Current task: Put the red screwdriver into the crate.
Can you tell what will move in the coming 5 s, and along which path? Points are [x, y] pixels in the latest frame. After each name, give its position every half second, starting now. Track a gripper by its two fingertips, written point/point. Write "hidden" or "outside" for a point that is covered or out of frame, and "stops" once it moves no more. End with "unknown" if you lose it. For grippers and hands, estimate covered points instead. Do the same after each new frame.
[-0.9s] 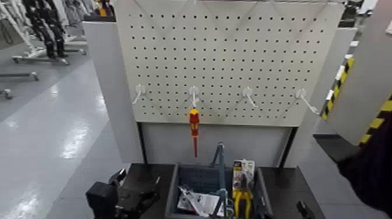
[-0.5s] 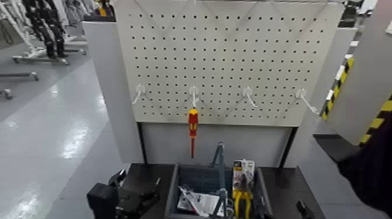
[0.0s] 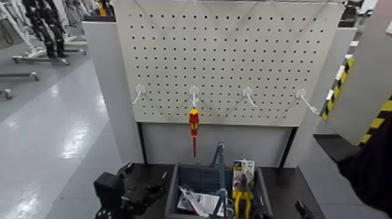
red screwdriver: [194, 127] [194, 127] [194, 127] [194, 127] [194, 127] [194, 127] [196, 128] [197, 128] [197, 126] [196, 128] [194, 137]
left gripper: [132, 163]/[166, 173] [148, 147]/[178, 158] [164, 136]/[190, 152] [170, 128]/[195, 144] [177, 120]/[200, 136] [183, 114]/[204, 129] [191, 117]/[203, 125] [195, 119]/[203, 123] [195, 117]/[204, 121] [195, 118]/[204, 123] [193, 128]/[202, 132]

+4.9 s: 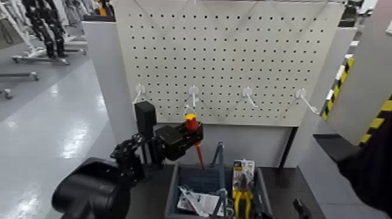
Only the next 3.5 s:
red screwdriver: [194, 135] [191, 149] [194, 164] [199, 175] [196, 190] [195, 196] [198, 194] [200, 193]
left gripper: [194, 125]/[202, 129] [191, 140]/[199, 144] [193, 155]/[201, 160] [197, 167]/[205, 172] [193, 163]/[207, 167] [176, 156]/[198, 160] [153, 153]/[182, 159] [135, 151]/[169, 158]

